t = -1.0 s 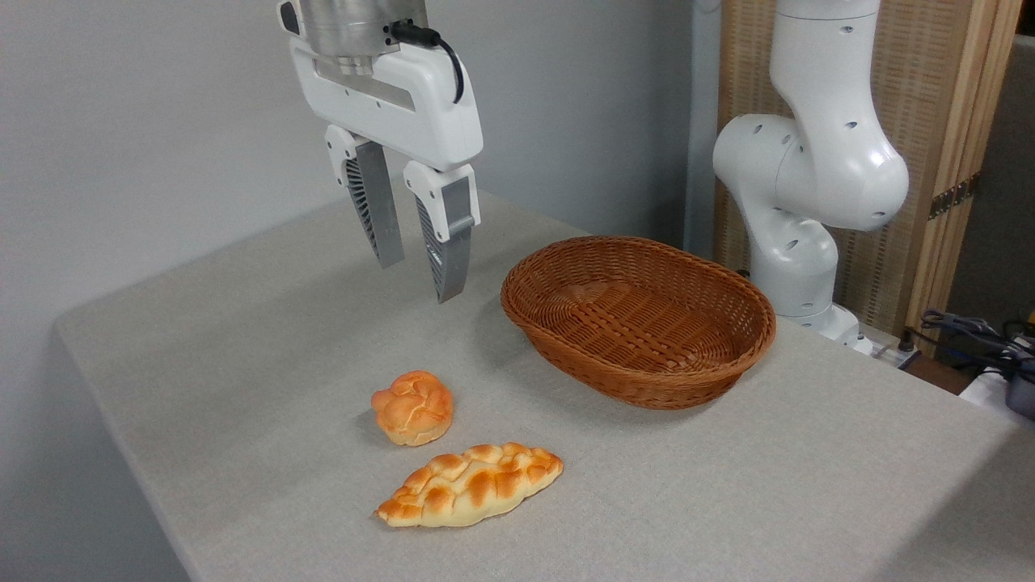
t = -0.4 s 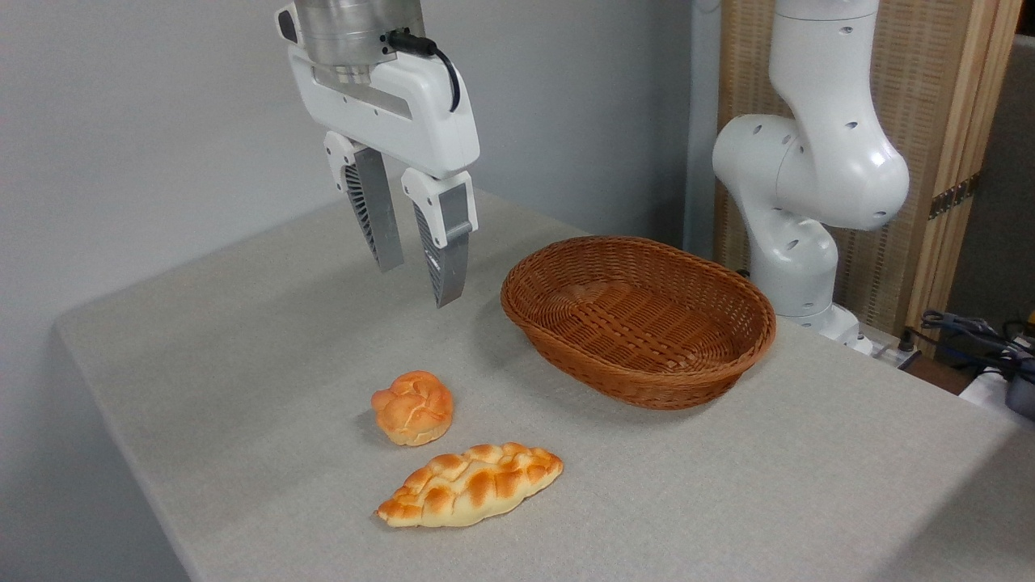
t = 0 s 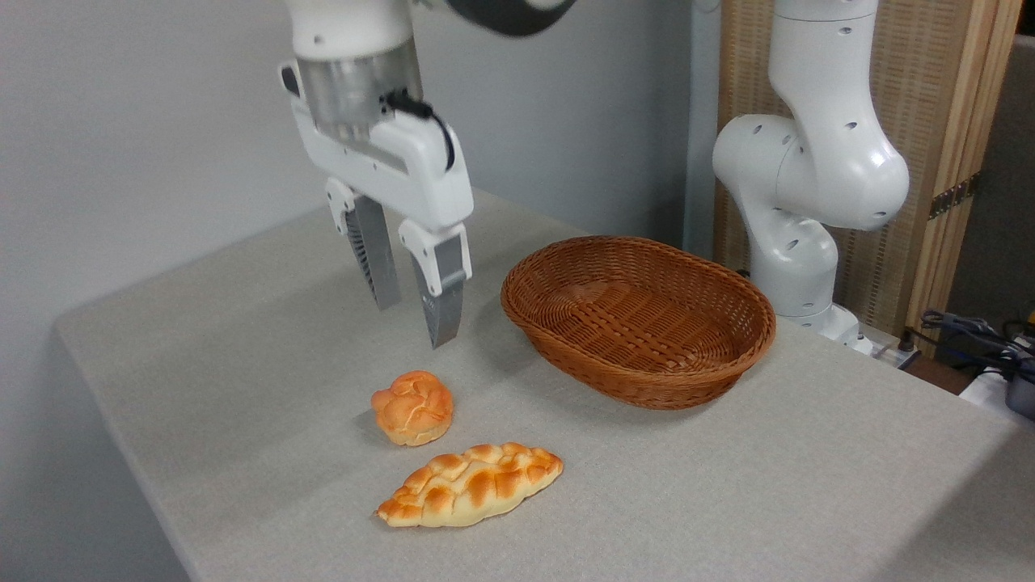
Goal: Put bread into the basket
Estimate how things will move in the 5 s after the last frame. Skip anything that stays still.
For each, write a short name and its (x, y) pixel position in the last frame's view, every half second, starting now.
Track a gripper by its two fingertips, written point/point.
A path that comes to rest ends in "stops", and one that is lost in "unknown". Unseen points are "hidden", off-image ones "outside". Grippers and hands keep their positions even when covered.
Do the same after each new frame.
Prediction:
round bread roll: (412, 407) (412, 407) (412, 407) (412, 407) (412, 407) (414, 412) (461, 318) (537, 269) (571, 286) (582, 304) (582, 304)
robot gripper: (390, 306)/(445, 343) (393, 344)/(437, 383) (406, 373)/(446, 409) (407, 391)/(448, 425) (407, 391)/(446, 425) (420, 406)/(435, 415) (466, 307)/(478, 316) (539, 263)/(548, 270) (572, 283)/(577, 289) (569, 273)/(584, 301) (514, 241)/(527, 272)

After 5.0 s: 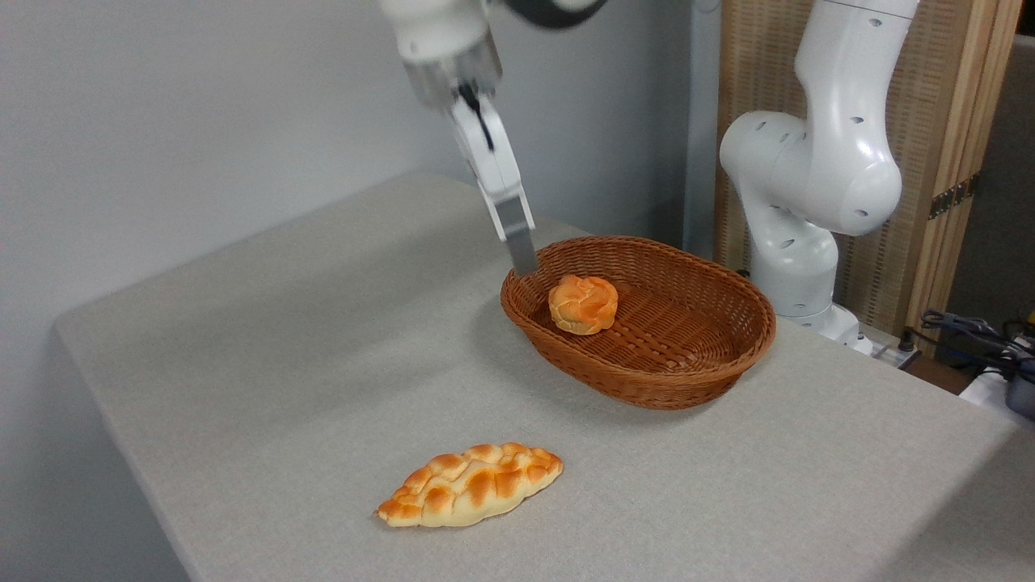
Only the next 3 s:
robot gripper: (514, 241)/(527, 272) (395, 215)/(432, 262) (385, 239)/(432, 281) (394, 247)/(443, 288) (403, 254)/(455, 294) (408, 261)/(461, 300) (393, 263)/(444, 303)

